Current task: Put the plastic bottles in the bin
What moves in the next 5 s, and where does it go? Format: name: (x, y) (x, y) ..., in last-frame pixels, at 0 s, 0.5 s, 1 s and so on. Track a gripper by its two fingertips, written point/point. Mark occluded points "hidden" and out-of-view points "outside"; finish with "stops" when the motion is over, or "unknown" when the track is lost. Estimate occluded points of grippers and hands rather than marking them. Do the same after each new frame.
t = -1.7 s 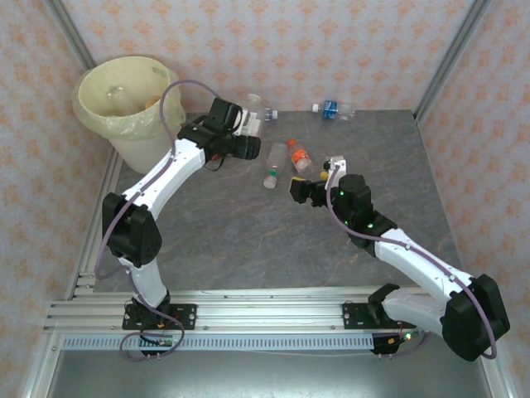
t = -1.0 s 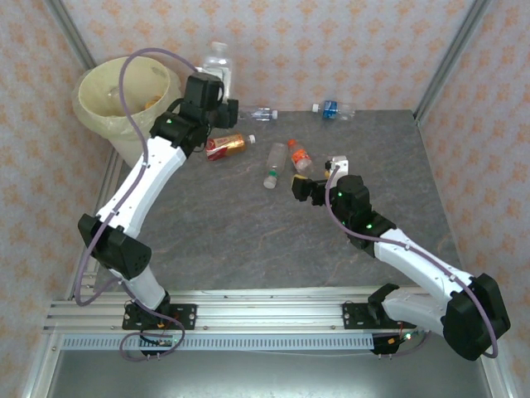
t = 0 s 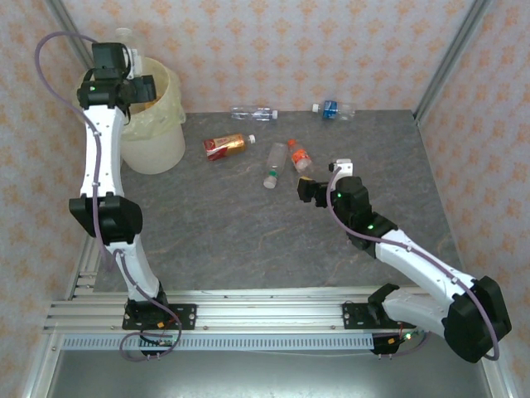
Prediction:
clear square bottle: (128, 56) hidden hidden hidden hidden hidden (147, 97) stops
orange-capped bottle: (300, 156) (300, 156) (300, 156) (300, 156) (300, 156) (300, 156) (299, 156) (302, 156) (319, 164) (306, 164) (291, 163)
robot's left gripper: (117, 90)/(145, 87) (124, 97)/(154, 94) (128, 94)/(158, 87) (145, 92)/(173, 80) (193, 109)/(225, 105) (183, 139)/(214, 133) (177, 141)/(209, 134) (181, 145)/(212, 137) (215, 150)/(241, 143) (267, 158)/(289, 155) (279, 155)/(300, 151)
robot's right gripper: (304, 178)/(333, 177) (303, 178)/(332, 177) (303, 180)/(332, 178) (313, 174)/(342, 179) (321, 178)/(350, 183) (306, 175)/(332, 168) (298, 174)/(317, 165) (304, 174)/(314, 170) (317, 182)/(329, 179) (301, 183)/(312, 179) (287, 181)/(296, 176)

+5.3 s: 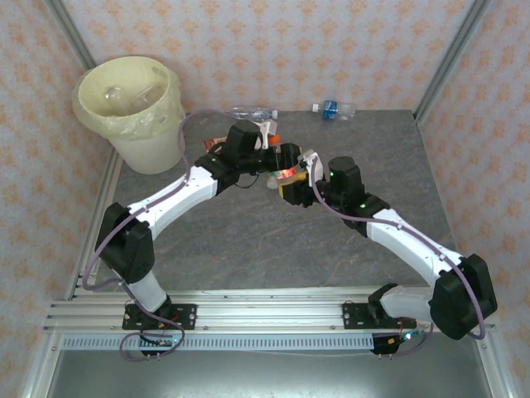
orange-capped bottle: (282, 163) (280, 163) (270, 159) (230, 136) (166, 96) (138, 90) (122, 85) hidden hidden hidden hidden
robot's left gripper: (281, 158)/(300, 154) (281, 157)/(295, 154) (272, 152)/(285, 149) (222, 128)/(236, 123) (140, 79)/(154, 68) (108, 84)/(121, 70) (109, 96)/(128, 75) (126, 83)/(147, 63) (140, 88)/(164, 70) (114, 91)/(139, 69) (126, 84)/(147, 63)
robot's right gripper: (281, 186)/(290, 179) (277, 189)/(293, 178) (281, 192)/(303, 178) (300, 183)/(329, 174) (308, 179)/(338, 175) (310, 181)/(341, 178) stops

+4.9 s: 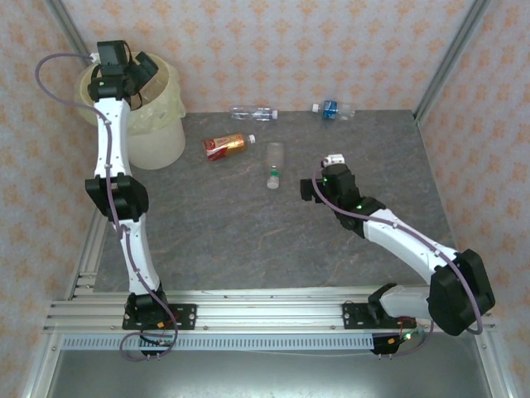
clear square bottle: (147, 90) (147, 93) (147, 94) hidden hidden hidden (156, 111) stops
bin with yellow liner: (136, 110) (136, 111) (136, 111) (136, 114) (137, 121) stops
robot's left gripper: (125, 88)/(146, 66) (131, 76)/(152, 56) (133, 78)/(153, 58) (140, 99)/(161, 78) (135, 113)/(157, 90) (191, 100)/(225, 91) (254, 155)/(285, 156) (260, 158)/(287, 157) (263, 161)/(282, 162) (263, 165)/(278, 167) (263, 162)/(278, 163)
robot's right gripper: (308, 181)/(338, 179) (306, 184)/(336, 181) (305, 183)/(334, 180) (305, 181)/(335, 179) (307, 179)/(338, 177) (319, 178)/(349, 181) (334, 176)/(364, 186) (338, 177)/(368, 188) (340, 179)/(370, 189) (332, 179)/(362, 186) (317, 182)/(345, 184)

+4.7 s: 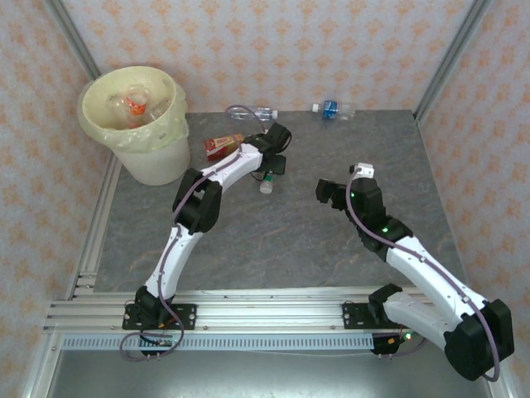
green-label clear bottle: (270, 169) (267, 160) (255, 148) (208, 119) (148, 93) (110, 84) (103, 88) (108, 116) stops
robot's left gripper: (262, 166)/(277, 167) (262, 158)/(278, 158) (256, 141)/(273, 141) (206, 106)/(226, 103) (124, 80)/(145, 74) (100, 72)/(122, 70) (88, 76)/(110, 75) (77, 79)/(112, 73) (94, 81)/(122, 65) (185, 85)/(217, 79) (248, 117)/(276, 130)
robot's right gripper: (325, 181)/(354, 185) (312, 181)/(338, 181) (304, 179)/(329, 176) (299, 179)/(323, 177) (298, 176)/(322, 174) (299, 176)/(323, 174) (299, 176)/(324, 175) (299, 176)/(324, 175) (300, 174)/(325, 174) (313, 168)/(339, 173) (322, 167)/(348, 175)

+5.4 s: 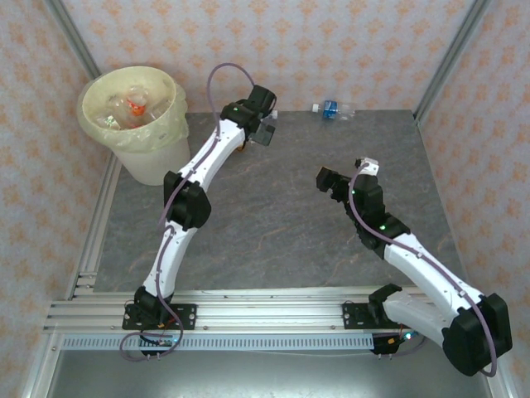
red and gold bottle: (228, 146) (229, 148) (230, 156) (234, 163) (238, 170) (242, 175) (241, 177) (243, 167) (240, 147) (207, 109) (156, 88)
robot's left gripper: (234, 123)/(261, 134) (216, 137)/(242, 140) (220, 150)/(246, 146) (235, 169)/(262, 164) (231, 160)/(259, 161) (230, 170)/(257, 174) (230, 184)/(252, 186) (234, 173)/(251, 174) (232, 154)/(251, 154) (204, 120)/(224, 117) (140, 84)/(162, 77)
robot's right gripper: (326, 169)/(353, 178) (329, 170)/(356, 179) (329, 170)/(356, 180) (328, 171)/(355, 181) (327, 172)/(354, 181) (328, 171)/(355, 181) (328, 172)/(355, 181) (326, 173)/(354, 182) (314, 174)/(341, 178) (303, 177)/(328, 177) (298, 172)/(324, 172)

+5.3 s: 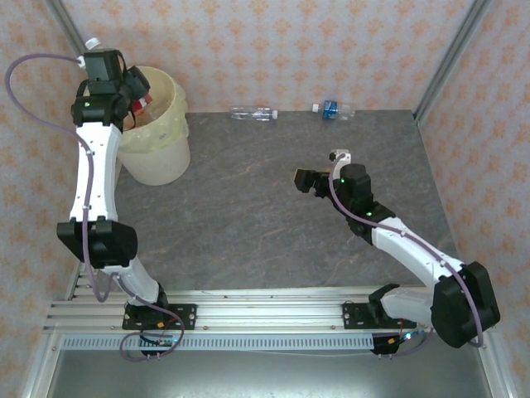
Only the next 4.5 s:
red and gold bottle: (123, 79) (132, 83) (141, 87) (148, 83) stops
bin with yellow liner: (137, 124) (138, 124) (139, 124) (143, 119) stops
robot's left gripper: (117, 91)/(135, 79) (113, 106)/(123, 83) (119, 101)/(130, 70) (136, 85)/(142, 54) (131, 96)/(141, 65) (188, 92)/(213, 73) (254, 159)/(282, 153) (255, 173)/(282, 165) (244, 182)/(270, 173) (238, 189)/(263, 178)
robot's right gripper: (299, 170)/(325, 171) (300, 168)/(326, 169) (302, 166)/(328, 167) (305, 168)/(331, 169) (310, 166)/(336, 169) (315, 146)/(341, 154) (351, 136)/(373, 151) (349, 110)/(366, 126) (351, 101)/(362, 113) (342, 104)/(350, 113)

